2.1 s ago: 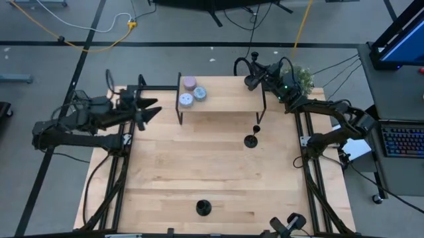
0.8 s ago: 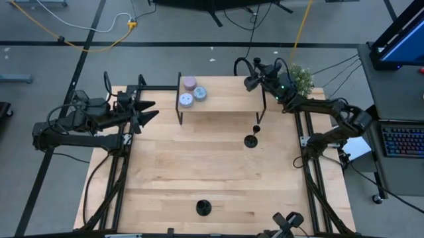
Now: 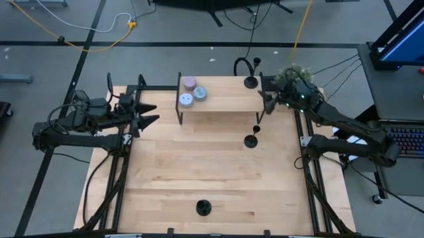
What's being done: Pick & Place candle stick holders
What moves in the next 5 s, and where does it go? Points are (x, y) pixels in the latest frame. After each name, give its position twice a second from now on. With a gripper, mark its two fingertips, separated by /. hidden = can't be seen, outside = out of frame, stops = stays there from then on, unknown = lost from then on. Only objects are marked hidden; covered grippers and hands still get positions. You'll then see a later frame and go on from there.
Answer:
black candlestick holder: (252, 137) (252, 137) (252, 137) (252, 137) (252, 137) (252, 137) (253, 126) (253, 108) (253, 96) (256, 89) (256, 89)
robot's right gripper: (258, 90)/(263, 84) (254, 118)/(255, 110) (258, 132)/(260, 125) (257, 131)/(259, 123) (255, 130)/(257, 123) (255, 130)/(255, 129) (258, 122)/(258, 122) (267, 92)/(267, 92) (261, 90)/(261, 90) (266, 81)/(266, 81) (263, 83)/(263, 83)

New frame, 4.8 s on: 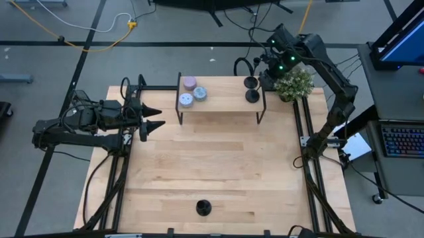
robot's left gripper: (163, 112)/(166, 121) (163, 112)/(166, 121) (163, 112)/(166, 121) (163, 112)/(166, 121) (163, 112)/(166, 121) (163, 112)/(166, 121) (167, 114)/(169, 122) (182, 134)/(180, 144) (189, 152)/(190, 164) (201, 179)/(205, 189) (194, 195)/(201, 203)
robot's right gripper: (263, 83)/(263, 83) (263, 83)/(263, 83) (262, 84)/(262, 84) (262, 84)/(262, 84) (259, 83)/(262, 81) (260, 78)/(263, 75) (269, 78)/(270, 76) (274, 91)/(274, 91) (281, 106)/(281, 106) (290, 116)/(290, 116) (289, 122)/(289, 122)

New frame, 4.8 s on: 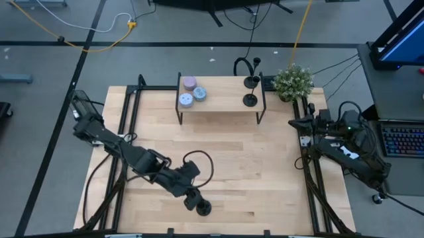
black candlestick holder: (203, 208) (203, 208) (203, 208) (203, 208) (204, 207) (208, 186) (218, 140) (226, 100) (223, 88) stops
robot's left gripper: (199, 191)/(205, 200) (193, 197)/(202, 204) (193, 200)/(202, 208) (194, 197)/(203, 205) (193, 194)/(199, 199) (209, 189)/(209, 189) (223, 152)/(223, 152) (212, 93)/(212, 93) (209, 82)/(209, 82) stops
robot's right gripper: (289, 122)/(289, 122) (289, 122)/(289, 122) (288, 122)/(288, 122) (289, 122)/(289, 122) (289, 122)/(289, 122) (289, 122)/(289, 122) (289, 122)/(289, 122) (285, 114)/(285, 114) (266, 97)/(266, 97) (242, 87)/(242, 87) (226, 89)/(228, 86)

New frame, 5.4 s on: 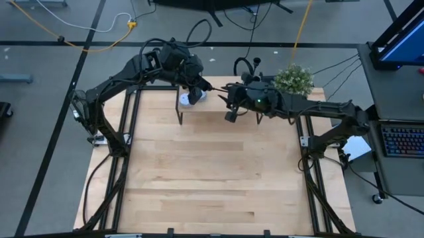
black candlestick holder: (224, 91) (225, 93) (226, 93) (227, 91) (226, 84) (226, 84) (226, 86) (227, 86) stops
robot's left gripper: (210, 85)/(210, 85) (211, 88)/(211, 88) (213, 89)/(213, 89) (214, 85)/(215, 88) (201, 76)/(204, 83) (174, 67)/(176, 75) (170, 68)/(172, 76) stops
robot's right gripper: (219, 94)/(222, 88) (216, 90)/(218, 85) (216, 88)/(217, 87) (218, 87)/(219, 86) (219, 81)/(219, 81) (222, 71)/(223, 71) (224, 82)/(224, 82) (227, 78)/(227, 78) (229, 75)/(230, 75) (232, 72)/(232, 72) (226, 73)/(227, 73)

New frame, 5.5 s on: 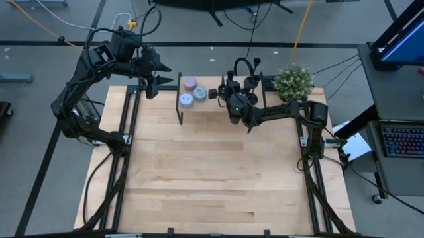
robot's right gripper: (223, 75)/(227, 75) (222, 77)/(226, 76) (227, 83)/(232, 83) (230, 87)/(235, 87) (229, 100)/(232, 99) (229, 97)/(229, 97) (226, 100)/(226, 100) (219, 101)/(219, 101) (223, 99)/(223, 99) stops

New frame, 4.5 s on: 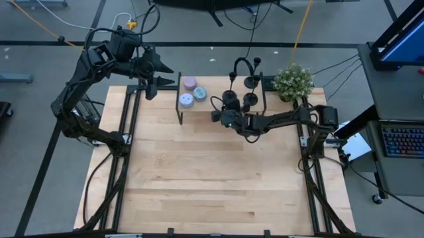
black candlestick holder: (231, 89) (232, 87) (235, 85) (238, 83) stops
robot's left gripper: (174, 72)/(174, 81) (174, 72)/(174, 81) (174, 72)/(174, 81) (174, 72)/(174, 81) (173, 73)/(174, 81) (167, 87)/(166, 95) (155, 104)/(152, 112) (156, 108)/(155, 114) (155, 113)/(155, 118) (157, 115)/(156, 121) (163, 124)/(161, 130)
robot's right gripper: (223, 100)/(223, 100) (224, 99)/(224, 99) (227, 97)/(227, 97) (232, 95)/(232, 95) (233, 93)/(233, 93) (228, 110)/(228, 110) (257, 115)/(257, 115) (265, 120)/(265, 120) (263, 127)/(263, 127) stops

